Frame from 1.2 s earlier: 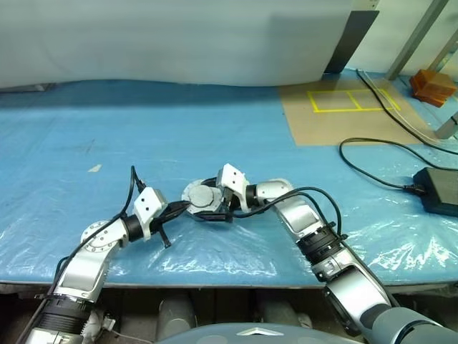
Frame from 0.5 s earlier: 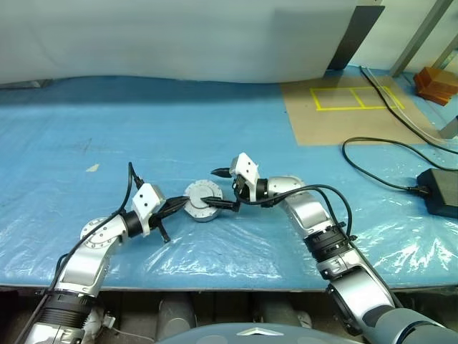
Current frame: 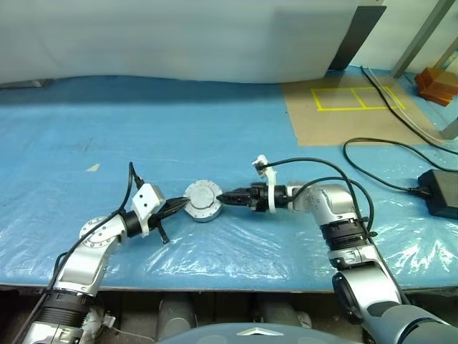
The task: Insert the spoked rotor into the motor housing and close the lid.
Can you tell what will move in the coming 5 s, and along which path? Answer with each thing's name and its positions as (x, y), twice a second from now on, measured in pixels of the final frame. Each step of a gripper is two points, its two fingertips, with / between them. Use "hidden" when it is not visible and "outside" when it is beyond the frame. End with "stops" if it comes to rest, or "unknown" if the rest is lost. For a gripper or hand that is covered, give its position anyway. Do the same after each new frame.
round silver motor housing with lid: (203, 201) (203, 201) (202, 201) (200, 201) (195, 190) (189, 161) (186, 151) (185, 153) (185, 154) (187, 153) (190, 153)
left gripper: (190, 199)/(188, 201) (190, 199)/(188, 202) (188, 201)/(186, 204) (187, 201)/(185, 204) (171, 179)/(169, 183) (148, 166)/(145, 175) (161, 164)/(158, 175) (178, 155)/(174, 167) (195, 145)/(190, 159) (196, 145)/(191, 158) (200, 145)/(195, 158)
right gripper: (217, 197)/(220, 200) (210, 202)/(214, 205) (213, 200)/(216, 204) (213, 202)/(215, 205) (208, 191)/(212, 195) (206, 163)/(211, 169) (203, 154)/(209, 162) stops

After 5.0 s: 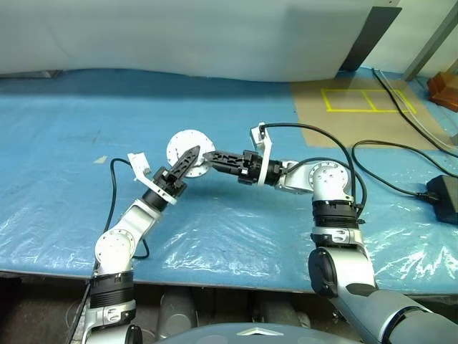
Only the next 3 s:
round silver motor housing with lid: (190, 153) (159, 145) (128, 149) (119, 150) (110, 151) (104, 153) (104, 153)
left gripper: (200, 145)/(195, 158) (166, 136)/(163, 148) (135, 137)/(134, 147) (131, 123)/(141, 129) (126, 109)/(149, 112) (165, 130)/(188, 141) (187, 147)/(205, 164)
right gripper: (203, 155)/(210, 164) (198, 152)/(202, 161) (199, 150)/(203, 157) (199, 146)/(203, 152) (198, 142)/(202, 147) (212, 142)/(213, 149) (227, 150)/(218, 159)

